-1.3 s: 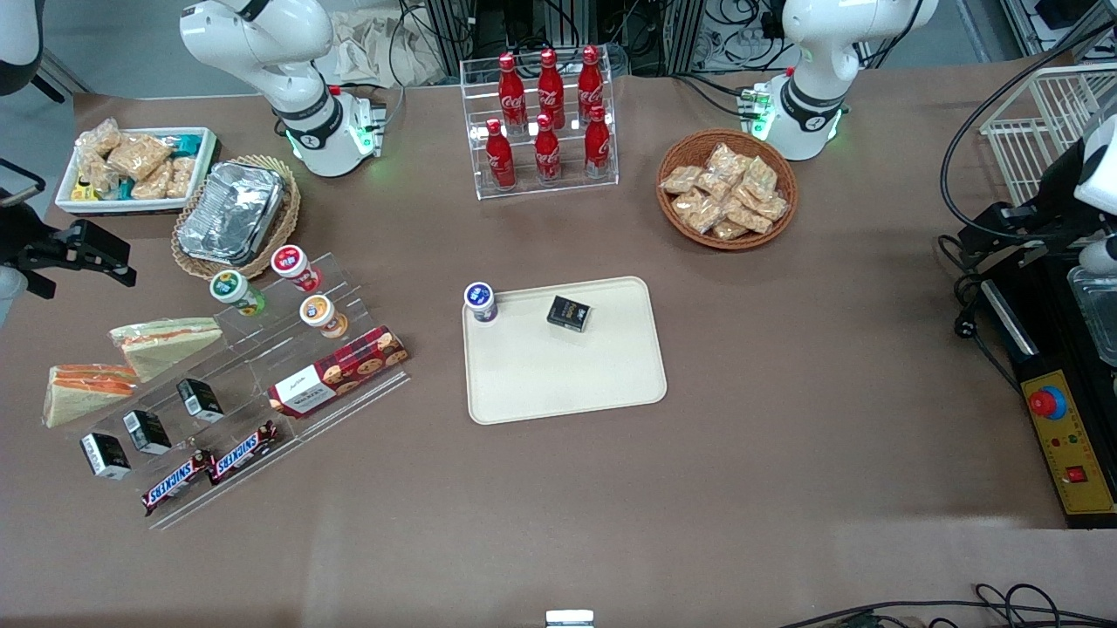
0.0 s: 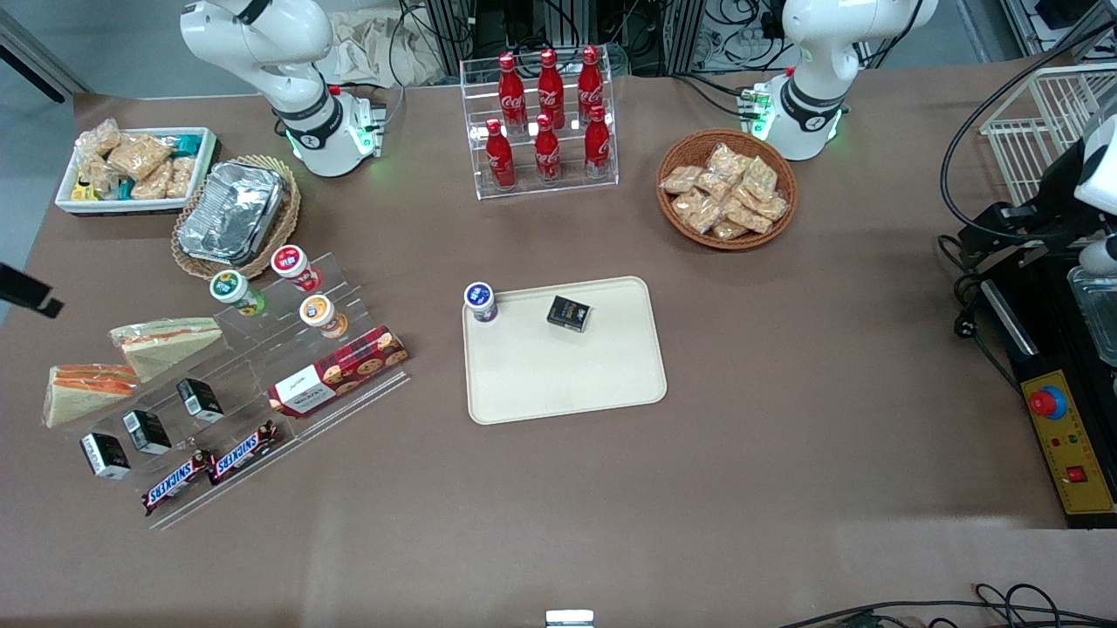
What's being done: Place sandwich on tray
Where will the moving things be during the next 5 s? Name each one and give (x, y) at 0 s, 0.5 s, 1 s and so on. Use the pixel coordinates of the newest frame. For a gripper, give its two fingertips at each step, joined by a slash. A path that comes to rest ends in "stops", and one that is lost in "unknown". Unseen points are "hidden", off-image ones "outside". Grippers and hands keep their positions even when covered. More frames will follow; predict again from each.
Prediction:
triangular sandwich with orange filling: (86, 391) (86, 391) (86, 391) (86, 391) (86, 391) (86, 391) (86, 391) (69, 395) (35, 397) (42, 394) (180, 384)
gripper: outside/(59, 310) outside/(4, 336) outside outside (45, 365)/(25, 419) (73, 376)/(54, 427) (91, 375)/(83, 418) (85, 387)/(85, 405) (22, 402)/(25, 413) (46, 395)/(53, 402) (183, 377)/(194, 379)

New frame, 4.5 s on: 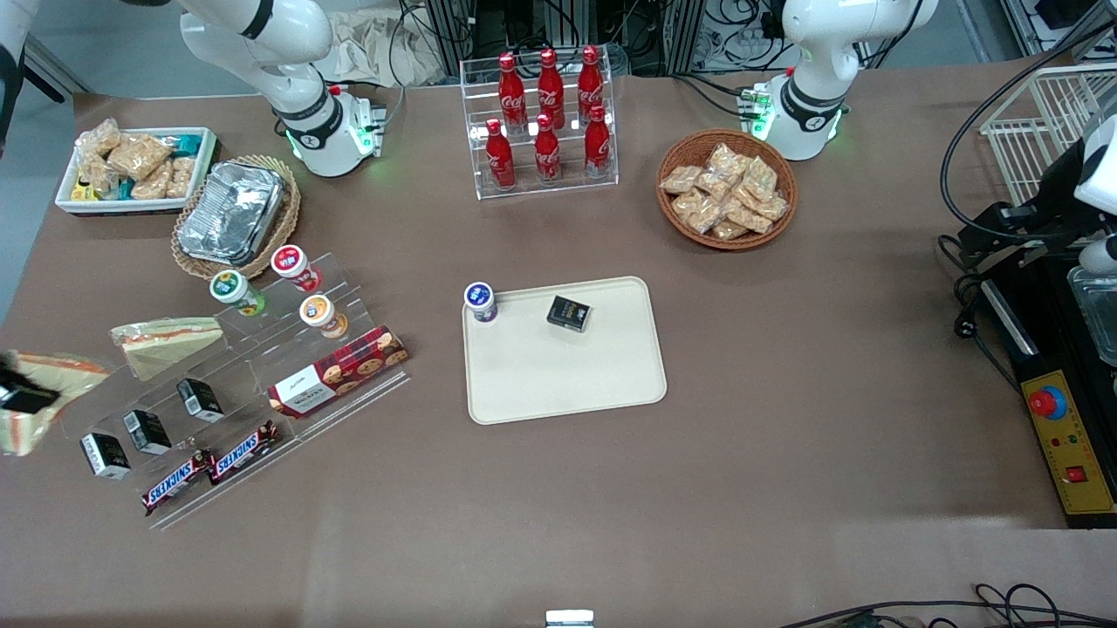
triangular sandwich with orange filling: (44, 394) (189, 383) (355, 369) (480, 370) (524, 392) (552, 387) stops
gripper: (50, 395)/(57, 401) (190, 375)/(202, 377) (372, 338)/(385, 335) (464, 355)/(474, 349) (508, 390)/(514, 381) (545, 393)/(547, 385) (547, 403)/(551, 387) (543, 422)/(556, 379) (519, 394)/(546, 352) (417, 359)/(468, 323) (232, 326)/(307, 321)

